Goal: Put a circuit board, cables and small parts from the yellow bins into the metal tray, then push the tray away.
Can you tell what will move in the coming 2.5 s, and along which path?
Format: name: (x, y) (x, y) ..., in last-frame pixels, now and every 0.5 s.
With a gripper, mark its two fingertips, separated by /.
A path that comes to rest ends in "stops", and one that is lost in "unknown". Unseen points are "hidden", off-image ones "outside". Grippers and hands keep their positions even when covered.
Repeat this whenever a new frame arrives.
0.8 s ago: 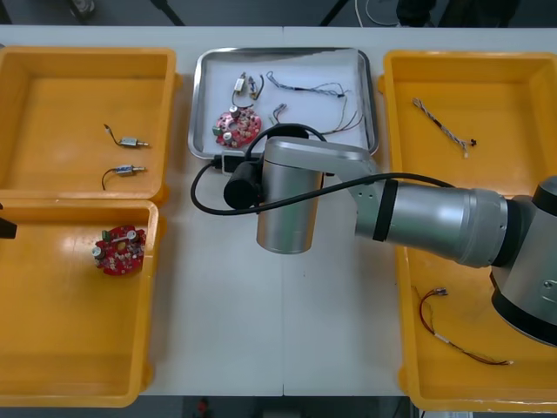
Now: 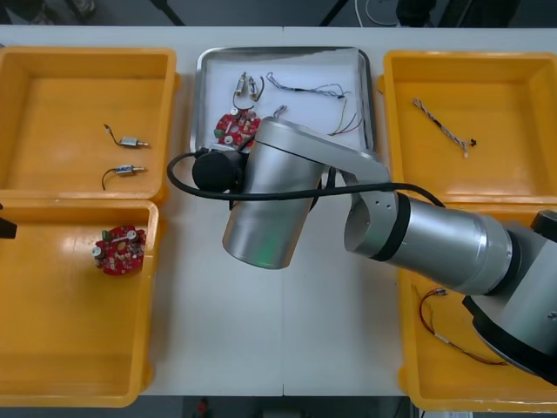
robot's right gripper: (278, 183)/(285, 154) (307, 214)/(325, 186) (353, 212)/(381, 196) (437, 233)/(469, 228) (509, 261)/(544, 264) (514, 277)/(550, 282)

